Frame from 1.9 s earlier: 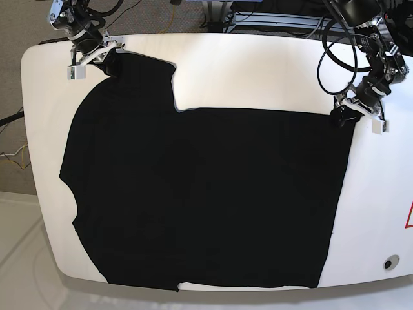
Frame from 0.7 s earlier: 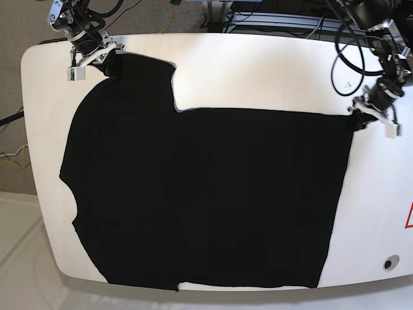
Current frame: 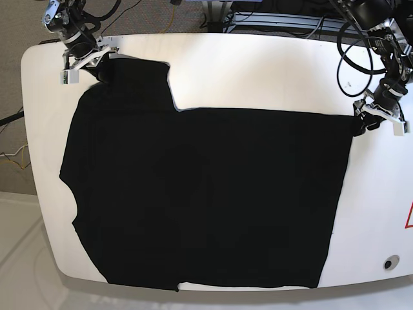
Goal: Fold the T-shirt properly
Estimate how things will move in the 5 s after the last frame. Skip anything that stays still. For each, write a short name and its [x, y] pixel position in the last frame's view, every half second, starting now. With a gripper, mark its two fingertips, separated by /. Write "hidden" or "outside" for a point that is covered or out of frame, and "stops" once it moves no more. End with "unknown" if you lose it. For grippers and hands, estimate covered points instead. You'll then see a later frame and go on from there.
robot's left gripper: [370, 130]/[357, 135] [358, 125]/[349, 128] [357, 121]/[347, 124] [356, 120]/[343, 124] [351, 116]/[346, 118] [348, 115]/[348, 115] [346, 118]/[346, 118] [346, 109]/[346, 109] [351, 111]/[346, 112] [343, 110]/[337, 112] [350, 110]/[344, 111]
robot's right gripper: [110, 82]/[109, 82] [115, 77]/[114, 77] [114, 78]/[113, 78] [113, 79]/[112, 79] [113, 80]/[112, 80] [113, 80]/[112, 80] [113, 80]/[112, 80] [113, 79]/[111, 79] [113, 78]/[112, 78] [117, 79]/[115, 79] [119, 80]/[117, 80]

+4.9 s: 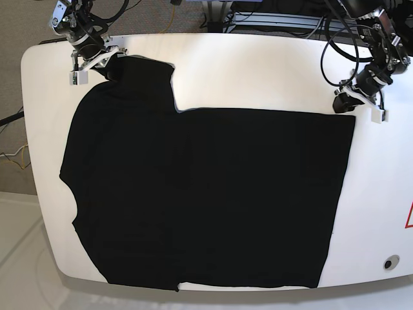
black T-shirt: [197, 186] [197, 186] [197, 186] [197, 186] [197, 186] [197, 186] [199, 184] [205, 178] [206, 173] [206, 168] [206, 165]
robot's left gripper: [346, 110]/[340, 111] [373, 119]/[366, 120] [379, 123]/[363, 127] [369, 129]/[355, 133] [353, 132]/[339, 136] [342, 130]/[333, 133] [340, 122]/[339, 122] [342, 107]/[341, 107] [341, 99]/[340, 99] [339, 90]/[338, 90] [340, 85]/[339, 85]
robot's right gripper: [119, 80]/[117, 80] [119, 80]/[117, 80] [119, 80]/[118, 80] [119, 80]/[117, 79] [119, 79]/[117, 79] [119, 79]/[118, 79] [119, 79]/[117, 79] [119, 75]/[118, 75] [120, 62]/[119, 62] [120, 53]/[118, 53] [114, 45]/[112, 45]

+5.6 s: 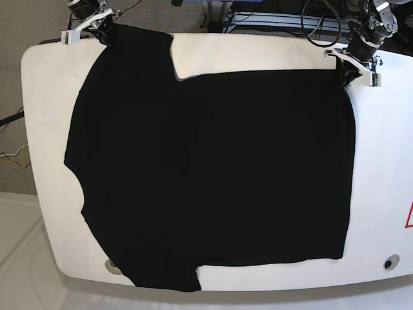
black T-shirt: [205, 161] [208, 161] [208, 165] [209, 168] [209, 174] [209, 184] [209, 194] [211, 199] [213, 200] stops
robot's left gripper: [341, 80]/[340, 80] [350, 90]/[349, 90] [350, 101]/[349, 101] [346, 108]/[345, 109] [349, 127]/[348, 127] [357, 151]/[355, 151] [361, 160]/[360, 160] [364, 172]/[362, 172] [361, 180]/[359, 181] [354, 176]/[353, 176] [361, 175]/[360, 176]
robot's right gripper: [111, 42]/[110, 41] [114, 49]/[113, 49] [115, 70]/[113, 70] [115, 90]/[114, 90] [113, 112]/[112, 112] [110, 134]/[108, 134] [106, 155]/[104, 155] [105, 166]/[104, 166] [115, 170]/[113, 170] [115, 171]/[113, 171] [120, 170]/[118, 170]

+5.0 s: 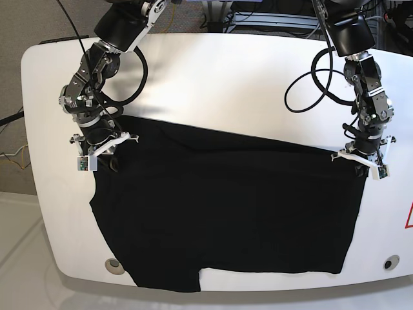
robot's left gripper: [361, 175]/[360, 176] [362, 186]/[361, 186] [363, 190]/[343, 192] [371, 189]/[343, 190] [396, 179]/[369, 183] [395, 178]/[367, 183] [383, 180]/[355, 181] [379, 169]/[352, 172] [383, 173]/[357, 178] [379, 172]/[354, 176] [373, 172]/[348, 177]
robot's right gripper: [120, 170]/[118, 170] [120, 168]/[119, 168] [128, 166]/[109, 165] [131, 163]/[108, 164] [123, 160]/[100, 160] [123, 156]/[100, 156] [123, 151]/[100, 152] stops

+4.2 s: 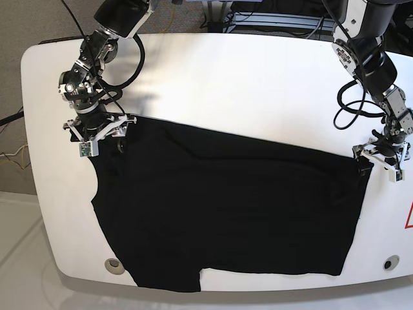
black T-shirt: [216, 201] [216, 201] [216, 201] [216, 201] [216, 201] [216, 201] [216, 201] [216, 201] [216, 200] [219, 194] [221, 182]
robot's left gripper: [385, 171]/[360, 176] [375, 169]/[351, 174] [372, 172]/[347, 177] [355, 173]/[353, 173] [355, 173]/[353, 173] [355, 170]/[353, 171] [355, 170]/[353, 171] [356, 168]/[353, 169] [356, 166]/[354, 166] [360, 150]/[357, 150] [359, 126]/[357, 126]
robot's right gripper: [124, 151]/[100, 152] [124, 151]/[100, 152] [125, 146]/[101, 147] [125, 146]/[101, 147] [113, 153]/[88, 153] [94, 144]/[71, 141] [101, 136]/[79, 131] [110, 135]/[90, 129] [102, 134]/[100, 134] [100, 132]/[99, 131] [93, 120]/[92, 119]

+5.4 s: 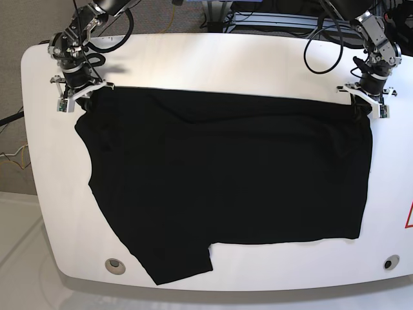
black T-shirt: [219, 172] [218, 158] [219, 152] [218, 149] [218, 148] [219, 148] [218, 148] [219, 149] [224, 146] stops
robot's left gripper: [359, 115]/[357, 115] [366, 102]/[363, 101] [366, 92]/[363, 92] [366, 91]/[364, 91] [369, 89]/[366, 89] [376, 88]/[362, 88] [381, 93]/[363, 94] [385, 98]/[366, 98] [388, 97]/[368, 96] [393, 98]/[374, 97] [390, 102]/[371, 102]
robot's right gripper: [90, 107]/[88, 107] [81, 90]/[80, 90] [83, 83]/[81, 83] [82, 78]/[80, 78] [82, 78]/[80, 78] [86, 79]/[75, 77] [88, 81]/[70, 77] [84, 82]/[64, 78] [75, 88]/[55, 84] stops

